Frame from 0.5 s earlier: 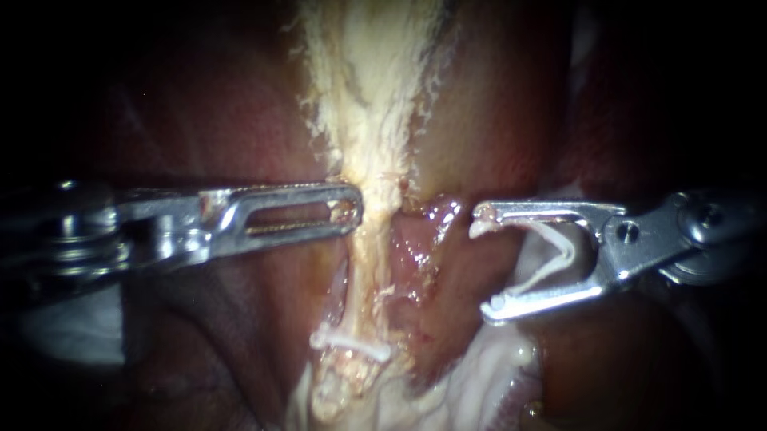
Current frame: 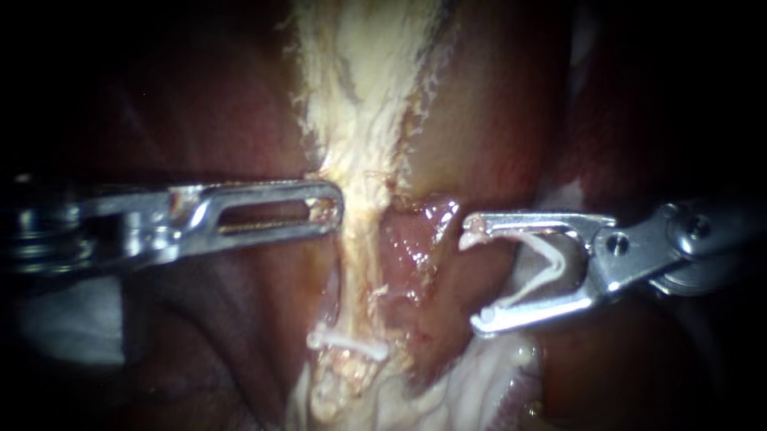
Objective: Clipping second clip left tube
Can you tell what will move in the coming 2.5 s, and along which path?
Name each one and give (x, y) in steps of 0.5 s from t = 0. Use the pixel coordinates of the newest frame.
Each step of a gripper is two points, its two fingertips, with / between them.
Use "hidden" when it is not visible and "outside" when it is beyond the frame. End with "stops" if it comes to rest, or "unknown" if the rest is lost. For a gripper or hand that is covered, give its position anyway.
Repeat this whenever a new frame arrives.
white surgical clip: (516, 272) (446, 316) (375, 328) (349, 341) (325, 350) (308, 348)
gallbladder with tubes: (366, 148) (338, 150) (334, 153) stops
left gripper: (343, 204)/(338, 213) (291, 207)/(285, 217) (289, 217)/(283, 225) (289, 222)/(284, 230) stops
right gripper: (467, 224)/(475, 324) (397, 268)/(404, 368) (333, 287)/(339, 375) (310, 303)/(315, 388) (287, 319)/(290, 393) (267, 342)/(266, 363)

